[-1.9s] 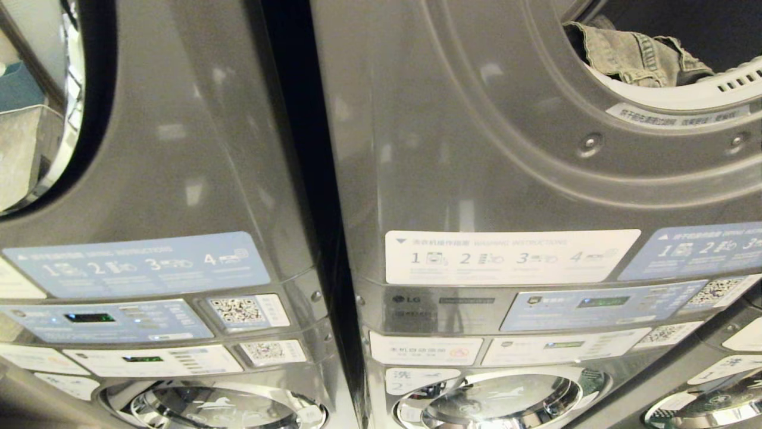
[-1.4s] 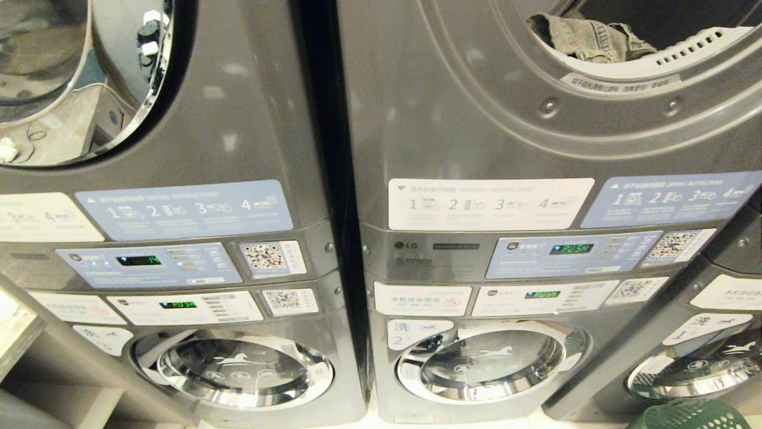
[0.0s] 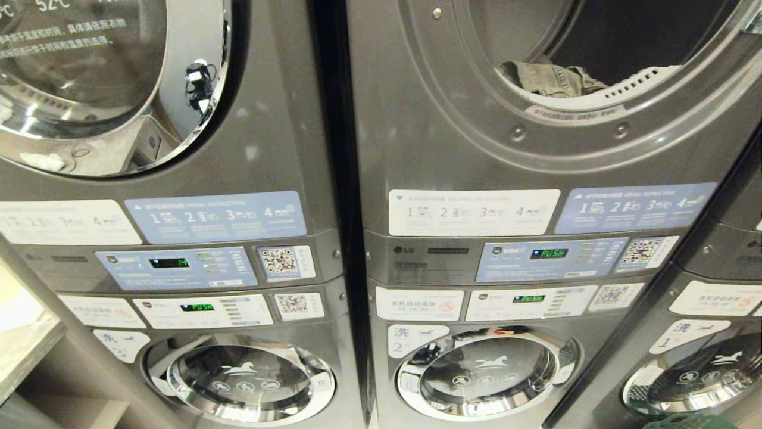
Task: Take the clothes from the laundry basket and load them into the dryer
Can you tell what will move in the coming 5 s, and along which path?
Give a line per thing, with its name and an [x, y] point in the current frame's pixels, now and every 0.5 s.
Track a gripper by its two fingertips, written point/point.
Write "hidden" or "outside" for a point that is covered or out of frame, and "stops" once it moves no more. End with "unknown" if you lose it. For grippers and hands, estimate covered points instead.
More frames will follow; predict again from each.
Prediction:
round dryer door with chrome rim: hidden hidden [757, 78] [739, 84] [719, 87] [694, 92] [666, 91] [647, 85] [628, 78] [611, 70] [599, 74]

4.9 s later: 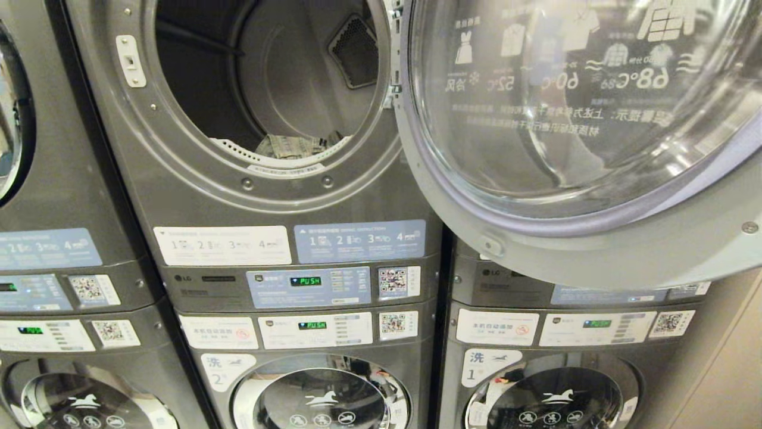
round dryer door with chrome rim: [599, 74] [598, 74] [596, 74] [573, 75] [445, 77] [237, 75] [201, 72] stops
right gripper: outside outside outside outside [648, 109]/[645, 124] [680, 261]/[672, 275] outside outside outside outside outside

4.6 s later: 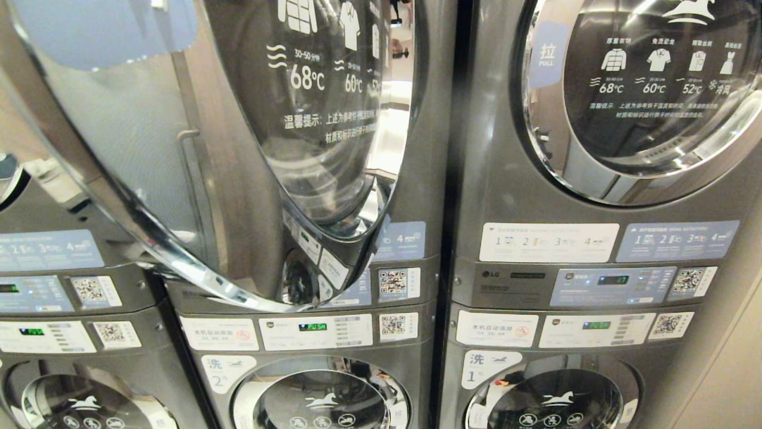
round dryer door with chrome rim: [205, 72] [205, 72] [205, 72] [205, 72] [205, 72] [205, 72] [204, 72] [203, 72] [196, 70] [187, 68] [179, 66]

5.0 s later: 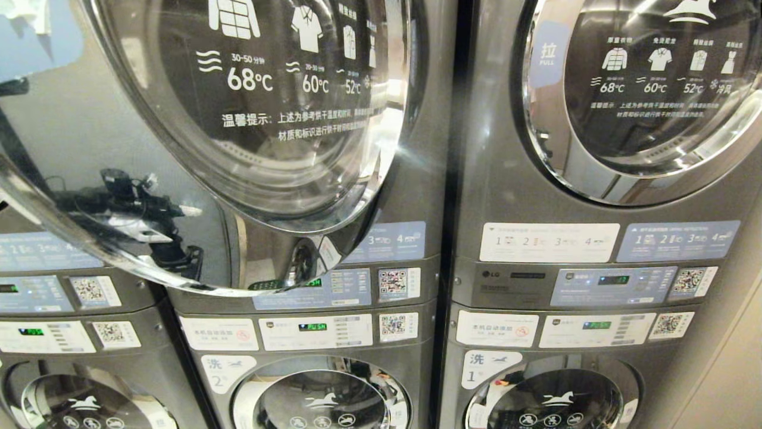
round dryer door with chrome rim: [179, 66] [180, 66] [182, 66] [183, 63] [184, 59] [193, 56] [212, 53] [230, 51] [245, 50] [253, 50] [259, 51]
left gripper: outside outside outside outside outside outside outside outside [80, 31]/[71, 29] [104, 50]/[95, 48] [120, 64]/[112, 62]

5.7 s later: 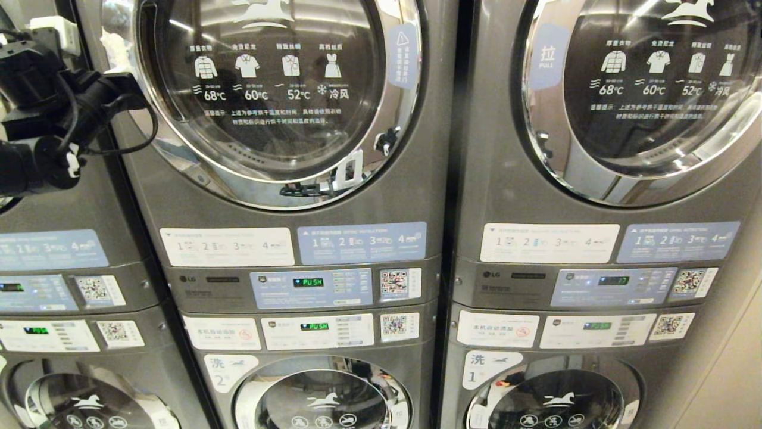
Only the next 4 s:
left gripper: [127, 70]/[119, 68] [130, 71]/[121, 69] [135, 77]/[126, 75] [113, 35]/[96, 29] outside outside outside outside outside

